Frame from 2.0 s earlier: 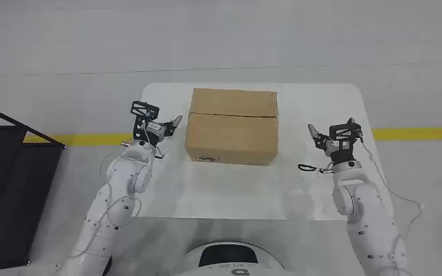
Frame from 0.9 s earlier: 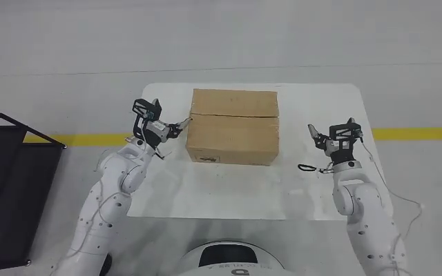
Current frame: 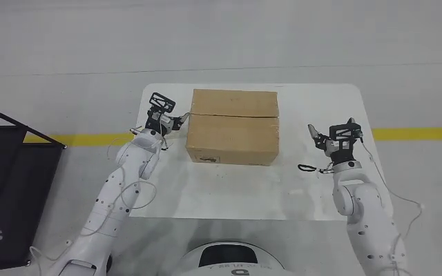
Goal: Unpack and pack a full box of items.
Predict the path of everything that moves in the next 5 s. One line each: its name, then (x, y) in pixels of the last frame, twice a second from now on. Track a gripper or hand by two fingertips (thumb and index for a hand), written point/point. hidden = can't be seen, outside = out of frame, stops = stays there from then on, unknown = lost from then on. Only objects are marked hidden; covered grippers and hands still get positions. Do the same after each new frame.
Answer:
cardboard box: (233, 127) (235, 128) (237, 129) (237, 133) (238, 134) (238, 135) (238, 135) (238, 135) (238, 134) (238, 131) (237, 129)
robot's left gripper: (154, 97)/(190, 116) (160, 94)/(195, 116) (181, 103)/(208, 134) (196, 125)/(212, 164) (152, 94)/(190, 125) (116, 96)/(161, 115) stops
robot's right gripper: (305, 126)/(350, 119) (305, 126)/(350, 119) (305, 126)/(350, 119) (306, 126)/(350, 119) (306, 126)/(350, 119) (305, 126)/(350, 119) (268, 137)/(308, 112) (248, 129)/(282, 104) (251, 114)/(284, 88) (239, 81)/(275, 52) (236, 87)/(266, 59)

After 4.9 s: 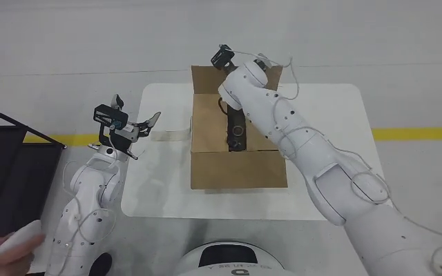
robot's left gripper: (116, 96)/(161, 115) (116, 96)/(161, 115) (116, 96)/(161, 115) (116, 96)/(161, 115) (116, 96)/(161, 115) (116, 96)/(161, 115) (116, 96)/(161, 115) (141, 112)/(175, 132) (172, 112)/(202, 135) (174, 109)/(204, 131) (132, 96)/(171, 110)
robot's right gripper: (236, 89)/(266, 60) (222, 74)/(255, 47) (188, 86)/(219, 65) (200, 96)/(227, 76) (210, 113)/(231, 109) (215, 92)/(208, 105) (207, 101)/(208, 104) (216, 106)/(227, 106) (208, 116)/(220, 117) (201, 120)/(200, 124) (179, 139)/(185, 138)

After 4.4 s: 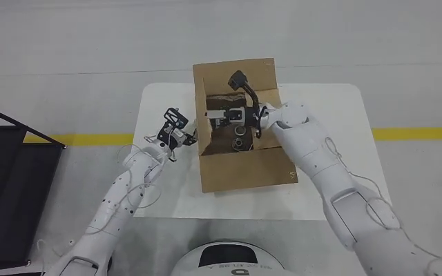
cardboard box: (242, 126) (241, 126) (240, 126) (239, 126) (239, 126) (239, 126) (227, 127) stops
silver metal ring: (240, 130) (240, 129) (240, 129) (240, 129) (240, 129) (240, 129) (232, 131) stops
hand on the left: outside outside outside outside outside outside outside (10, 268)/(24, 258) (6, 260)/(26, 254) (24, 266)/(43, 257) (19, 249)/(31, 251)
robot's left gripper: (175, 110)/(205, 133) (149, 98)/(186, 116) (121, 93)/(164, 110) (148, 107)/(183, 127) (159, 104)/(193, 126) (158, 97)/(195, 118) (192, 70)/(223, 103) (218, 102)/(234, 136) (240, 93)/(263, 125) (259, 84)/(280, 119) (276, 78)/(296, 115)
robot's right gripper: (207, 114)/(205, 120) (183, 136)/(187, 135) (175, 142)/(185, 141) (195, 114)/(200, 112) (222, 111)/(222, 103) (303, 106)/(295, 102) (288, 113)/(275, 120) (295, 116)/(279, 127) (289, 115)/(275, 129) (308, 108)/(284, 121) (366, 123)/(333, 116)

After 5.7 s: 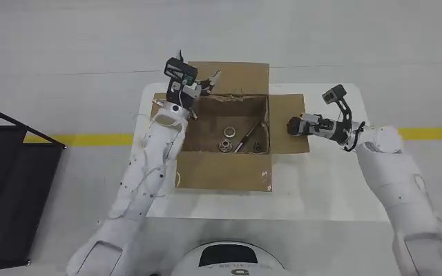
robot's left gripper: (178, 51)/(223, 74) (136, 71)/(187, 87) (97, 98)/(145, 102) (104, 102)/(149, 106) stops
robot's right gripper: (303, 115)/(287, 125) (288, 114)/(281, 125) (251, 109)/(260, 110) (222, 118)/(246, 115) (220, 128)/(244, 122) (223, 130)/(237, 127) (229, 132)/(233, 131) (228, 120)/(228, 120) (207, 114)/(223, 109) (200, 122)/(230, 108) (216, 128)/(235, 119)

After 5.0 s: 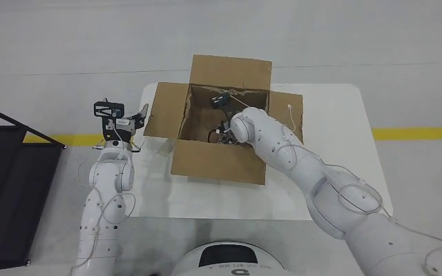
cardboard box: (224, 119) (224, 119) (224, 119) (224, 119) (225, 124) (228, 137) (229, 143) stops
silver metal ring: (229, 127) (229, 127) hidden hidden (225, 119) (233, 113) (240, 110) (264, 118) (336, 138) (323, 152) (325, 154)
robot's right gripper: (216, 128)/(235, 119) (219, 129)/(236, 121) (223, 129)/(237, 123) (228, 128)/(228, 127) (213, 108)/(214, 108) (234, 111)/(235, 111) (240, 107)/(241, 107) (262, 125)/(263, 124) (339, 136)/(339, 137) (325, 153)/(326, 153) (322, 148)/(341, 162)

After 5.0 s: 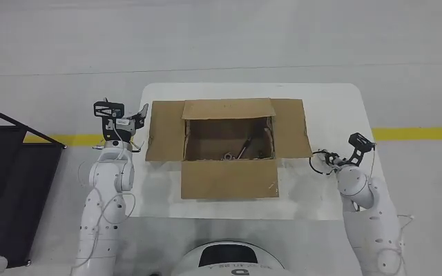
cardboard box: (229, 143) (229, 143) (229, 143) (229, 142) (229, 138) (229, 134) stops
robot's right gripper: (322, 148)/(341, 162) (329, 129)/(349, 149) (285, 131)/(324, 135) (247, 125)/(291, 119) (237, 77)/(281, 80) (234, 79)/(271, 72) (215, 102)/(257, 98) (236, 131)/(277, 126) (212, 140)/(248, 130) (223, 138)/(247, 139) (235, 139)/(251, 142)

